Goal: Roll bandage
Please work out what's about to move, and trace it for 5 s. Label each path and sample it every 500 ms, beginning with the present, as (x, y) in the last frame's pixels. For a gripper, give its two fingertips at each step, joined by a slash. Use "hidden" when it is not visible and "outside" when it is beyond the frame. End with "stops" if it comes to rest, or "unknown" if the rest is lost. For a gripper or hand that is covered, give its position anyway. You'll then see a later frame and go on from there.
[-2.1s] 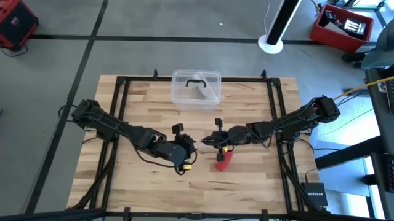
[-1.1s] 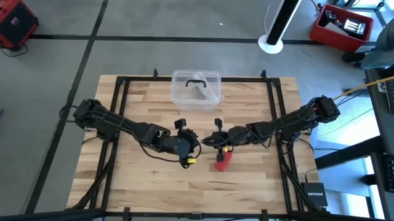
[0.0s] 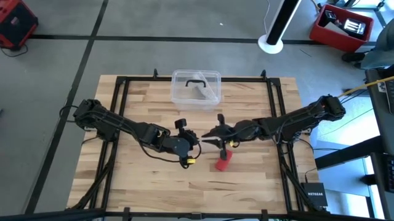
clear plastic zip bag: (196, 144) (197, 144) (199, 142) (199, 138) (198, 137) (198, 139) (198, 141) (200, 142) (203, 142) stops
robot's left gripper: (198, 139)/(198, 140) (198, 139)/(198, 140) (198, 138)/(198, 139) (192, 139)/(193, 141) (185, 146)/(185, 147) (184, 144)/(184, 146) (184, 141)/(185, 145) (197, 136)/(199, 143) (199, 134)/(200, 141) (200, 137)/(200, 139) (203, 137)/(204, 140)
robot's right gripper: (202, 140)/(202, 137) (199, 140)/(199, 138) (199, 133)/(199, 133) (201, 126)/(201, 126) (206, 122)/(206, 122) (206, 132)/(206, 132) (207, 134)/(207, 134) (208, 138)/(208, 138) (208, 143)/(208, 143) (208, 147)/(208, 147) (207, 148)/(207, 148)

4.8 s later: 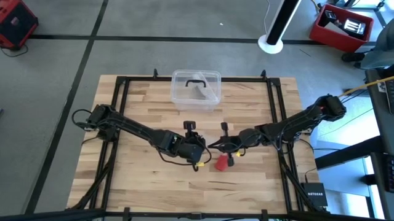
robot's left gripper: (201, 135)/(201, 138) (205, 141)/(205, 144) (202, 144)/(202, 144) (199, 146)/(199, 146) (196, 143)/(196, 143) stops
robot's right gripper: (208, 147)/(208, 147) (206, 148)/(206, 148) (206, 147)/(206, 146) (208, 146)/(208, 142) (216, 145)/(215, 137) (212, 146)/(212, 139) (205, 146)/(206, 139) (200, 156)/(198, 147) (196, 152)/(194, 144) (197, 146)/(197, 138) (196, 151)/(196, 143)

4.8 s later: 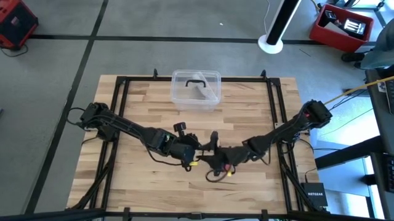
robot's left gripper: (195, 141)/(195, 141) (194, 141)/(194, 141) (194, 142)/(194, 142) (195, 142)/(195, 142) (199, 144)/(199, 144) (197, 148)/(197, 148) (188, 146)/(189, 151) (190, 146)/(191, 151) (192, 148)/(192, 150) (196, 141)/(196, 141) (194, 143)/(194, 143)
robot's right gripper: (196, 155)/(195, 147) (195, 151)/(195, 144) (195, 149)/(194, 143) (197, 151)/(197, 150) (200, 160)/(200, 160) (201, 158)/(201, 158) (202, 157)/(202, 157) (201, 158)/(201, 158) (201, 156)/(201, 156) (200, 158)/(200, 158) (198, 162)/(197, 156)

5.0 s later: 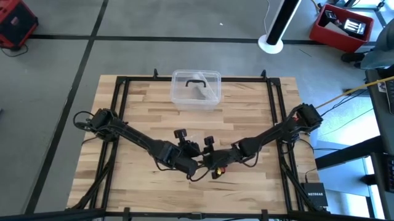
red bandage roll: (224, 161) (224, 160) (224, 160) (222, 159) (220, 159) (212, 160) (207, 162) (208, 150) (208, 146) (203, 147) (199, 150)
clear plastic zip bag: (196, 143) (196, 143) (196, 143) (196, 143) (196, 143) (200, 143) (204, 143) (205, 142) (206, 142) (203, 144) (202, 148)
robot's left gripper: (194, 143)/(194, 143) (194, 143)/(194, 143) (194, 143)/(194, 143) (194, 143)/(194, 143) (195, 144)/(195, 144) (202, 148)/(203, 148) (205, 148)/(205, 149) (206, 153)/(206, 153) (210, 153)/(210, 154) (202, 146)/(202, 147) (197, 146)/(197, 146)
robot's right gripper: (198, 162)/(197, 156) (223, 168)/(217, 158) (225, 170)/(218, 162) (222, 168)/(219, 164) (217, 165)/(217, 162) (208, 165)/(208, 161) (203, 168)/(202, 165) (203, 160)/(202, 158) (204, 144)/(204, 142) (201, 154)/(201, 141) (203, 164)/(201, 150)

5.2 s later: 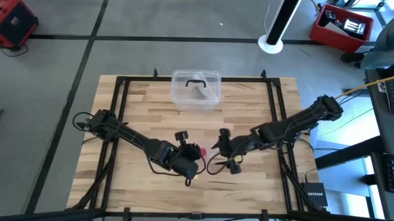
robot's left gripper: (196, 148)/(196, 148) (197, 147)/(197, 148) (201, 149)/(201, 150) (201, 150)/(201, 151) (188, 141)/(188, 146) (170, 142)/(171, 147) (173, 143)/(174, 149) (178, 146)/(179, 151) (182, 149)/(183, 152) stops
robot's right gripper: (214, 164)/(211, 149) (213, 157)/(212, 143) (211, 158)/(209, 147) (208, 157)/(207, 153) (206, 152)/(206, 152) (206, 151)/(206, 150) (204, 152)/(204, 152) stops

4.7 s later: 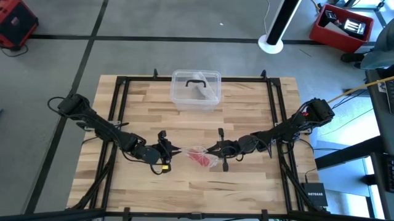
red bandage roll: (199, 158) (198, 157) (196, 157) (189, 151) hidden hidden hidden hidden hidden hidden hidden
clear plastic zip bag: (201, 157) (200, 156) (199, 156) (191, 147) hidden hidden hidden hidden hidden hidden hidden
robot's right gripper: (203, 152)/(203, 152) (203, 152)/(203, 152) (204, 152)/(204, 152) (212, 147)/(212, 140) (183, 153)/(181, 146) (178, 153)/(176, 146) (176, 155)/(174, 149) (176, 154)/(175, 147) (177, 151)/(176, 148) stops

